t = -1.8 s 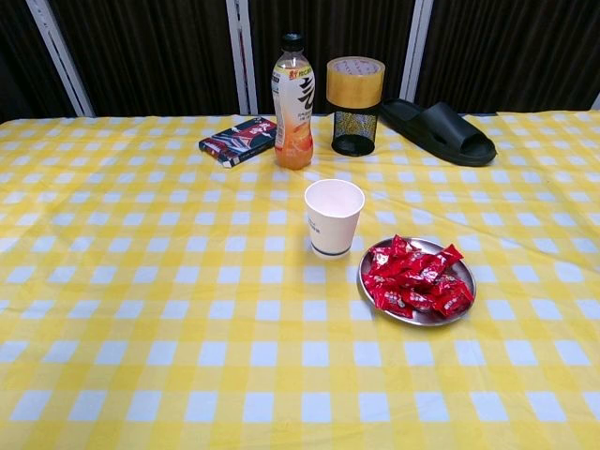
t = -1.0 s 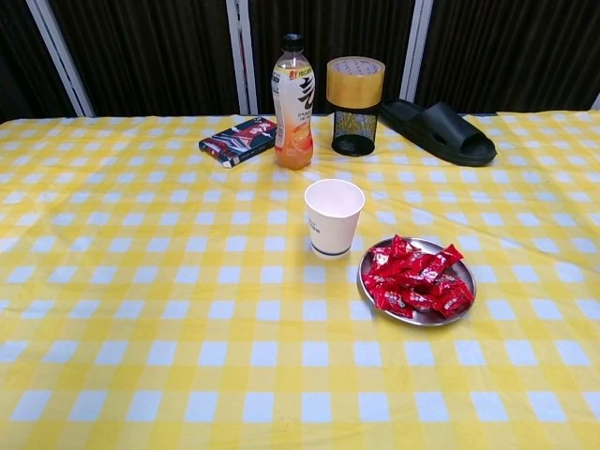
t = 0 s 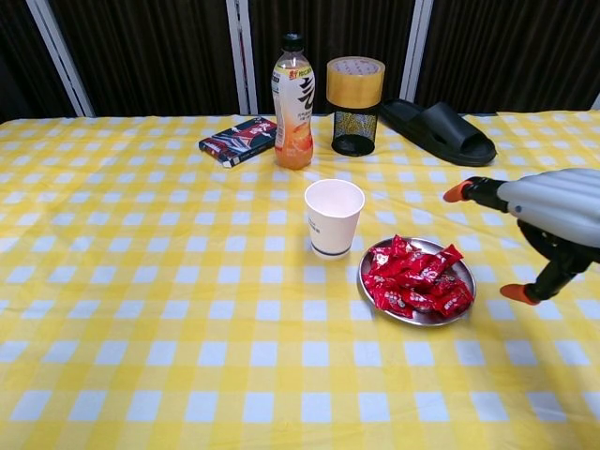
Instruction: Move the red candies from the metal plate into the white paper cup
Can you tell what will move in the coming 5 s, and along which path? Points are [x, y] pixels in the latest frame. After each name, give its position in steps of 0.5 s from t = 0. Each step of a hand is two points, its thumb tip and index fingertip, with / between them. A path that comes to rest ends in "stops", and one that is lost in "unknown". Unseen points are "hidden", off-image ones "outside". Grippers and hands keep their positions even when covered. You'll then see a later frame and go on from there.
red wrapped candy: [393, 302] [393, 302] [393, 302] [390, 301] [371, 328] [367, 335] stops
red wrapped candy: [441, 263] [441, 263] [439, 265] [436, 269] [434, 271] [432, 247] [412, 186] [367, 150] [362, 166] [359, 179] [387, 198]
red wrapped candy: [404, 250] [404, 250] [404, 253] [405, 273] [407, 268] [405, 240] [382, 171] [336, 130] [331, 146] [330, 159] [314, 180]
red wrapped candy: [409, 278] [409, 278] [409, 279] [409, 291] [410, 292] [409, 267] [384, 204] [340, 163] [336, 178] [334, 190] [337, 207]
red wrapped candy: [416, 263] [416, 263] [416, 264] [422, 276] [427, 278] [426, 254] [404, 188] [356, 143] [351, 157] [348, 171] [367, 223]
red wrapped candy: [442, 286] [442, 286] [442, 286] [442, 280] [444, 275] [444, 271] stops
red wrapped candy: [416, 299] [416, 299] [416, 299] [413, 301] [409, 307] stops
red wrapped candy: [433, 302] [433, 302] [433, 302] [433, 300] [438, 309] [439, 312] stops
five-fingered robot hand: [501, 291]/[444, 198] [453, 298]/[406, 212] [439, 311]/[397, 238] [426, 312]/[402, 261] [412, 294]/[403, 263] [406, 263]/[401, 239] [382, 199]/[377, 174] [337, 156]/[333, 134] [331, 171]/[328, 150] [329, 184]/[326, 164] [329, 179]/[326, 175]

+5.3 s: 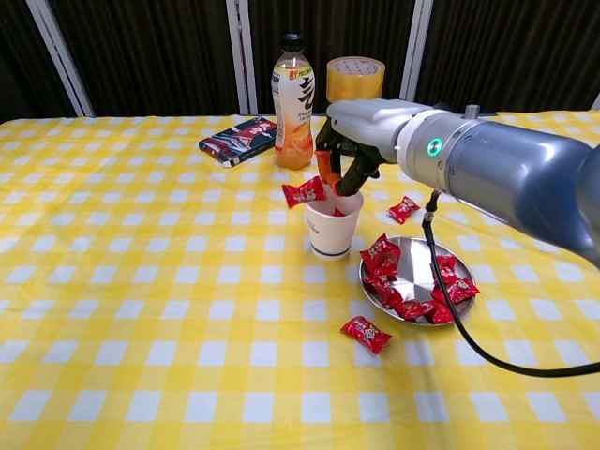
red wrapped candy: [404, 209] [402, 209] [402, 209] [402, 209] [402, 209] [402, 209] [402, 209] [402, 209] [404, 209] [406, 194] [394, 159]
red wrapped candy: [304, 192] [306, 192] [339, 217] stops
five-fingered robot hand: [329, 176]/[325, 182] [331, 175]/[328, 181] [341, 177]/[337, 183] [368, 166]/[349, 146] [411, 160]/[383, 119] [418, 177]/[388, 137] [402, 208]/[382, 179] [407, 217]/[391, 195] [410, 216]/[402, 199] [409, 199]/[407, 186] [397, 165]/[396, 150]

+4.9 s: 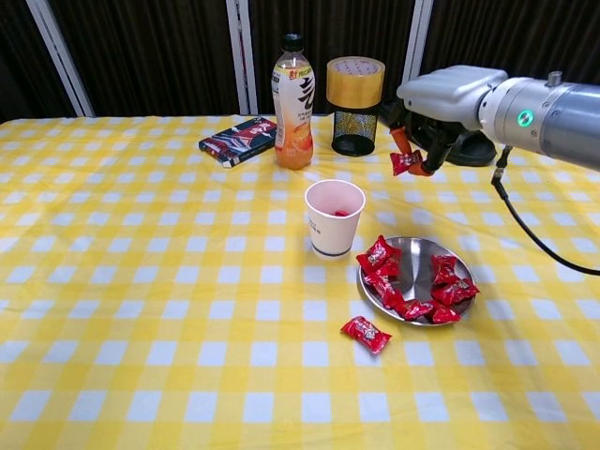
red wrapped candy: [406, 163] [359, 148] [331, 173] [338, 191] [324, 210] stops
five-fingered robot hand: [409, 168]/[408, 154] [364, 156]/[362, 138] [334, 180]/[333, 162] [337, 192]/[332, 175] [339, 187]/[318, 157] [365, 221]/[327, 184] [378, 316]/[322, 271] [388, 334]/[337, 291] [386, 346]/[345, 311] [386, 356]/[362, 331] [376, 335]/[356, 315]

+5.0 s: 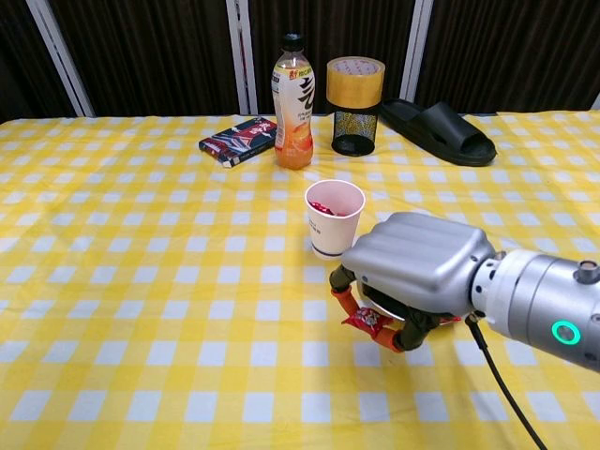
red wrapped candy: [367, 322] [360, 192] [348, 181] [339, 183] [334, 205] stops
five-fingered robot hand: [375, 334]/[355, 314] [363, 204]/[349, 185] [351, 192]/[339, 174] [342, 193]/[333, 176] [337, 195]/[311, 168] [377, 213]/[340, 171] [441, 278]/[390, 215] [447, 294]/[396, 224] [437, 293]/[393, 229] [446, 298]/[409, 247] [445, 304]/[417, 266]

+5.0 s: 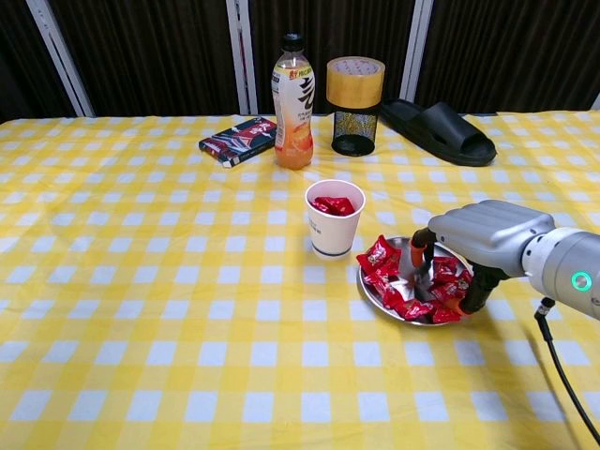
round metal plate: [417, 280] [419, 279] [419, 280] [418, 281] [422, 284] [430, 295] stops
red wrapped candy: [376, 254] [378, 253] [378, 254] [377, 255] [381, 257] [392, 267] stops
red wrapped candy: [445, 270] [450, 271] [454, 275] [454, 276] [459, 277] [467, 284] [459, 275] [443, 239] [396, 177] [347, 172] [332, 186]
red wrapped candy: [452, 289] [450, 291] [453, 295] [453, 295] [458, 292] [464, 292] [461, 285] stops
red wrapped candy: [388, 263] [390, 262] [390, 263] [389, 263] [394, 265] [407, 271] stops
red wrapped candy: [384, 290] [386, 288] [386, 289] [385, 290] [389, 292] [397, 300] stops
red wrapped candy: [412, 309] [414, 307] [414, 309] [413, 310] [416, 313] [424, 325] stops
red wrapped candy: [443, 313] [443, 312] [442, 313] [441, 314] [443, 318] [450, 331] stops
five-fingered robot hand: [445, 304]/[417, 266] [441, 280]/[427, 274] [436, 282]/[424, 278] [437, 298]/[411, 269] [443, 300]/[428, 282] [443, 294]/[440, 295] [433, 279]/[431, 290] [418, 233]/[418, 253] [374, 172]/[376, 193] [330, 168]/[334, 187] [316, 177]/[312, 191]

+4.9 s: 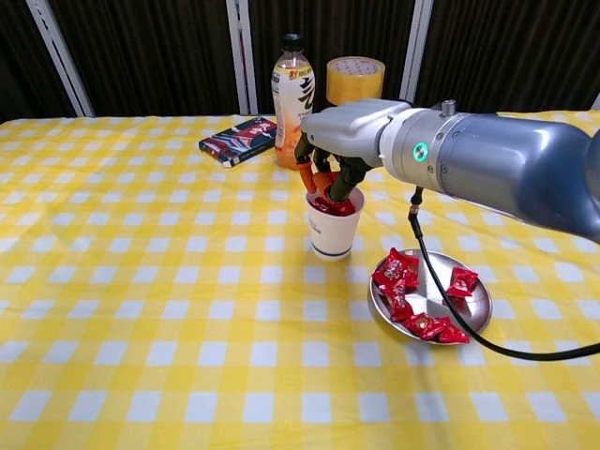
red wrapped candy: [331, 181] [335, 204] stops
red wrapped candy: [461, 283] [461, 283] [461, 283] [461, 283] [461, 283] [461, 283] [461, 283] [458, 280] [453, 277] [445, 261] [413, 202]
five-fingered robot hand: [314, 176]/[313, 192] [322, 181]/[309, 184] [334, 156]/[298, 116] [430, 230]/[385, 183] [451, 278]/[417, 239] [463, 294]/[435, 257] [460, 293]/[439, 260] [459, 292]/[444, 264] [455, 293]/[446, 266] [447, 276]/[441, 252] [414, 215]/[408, 192]

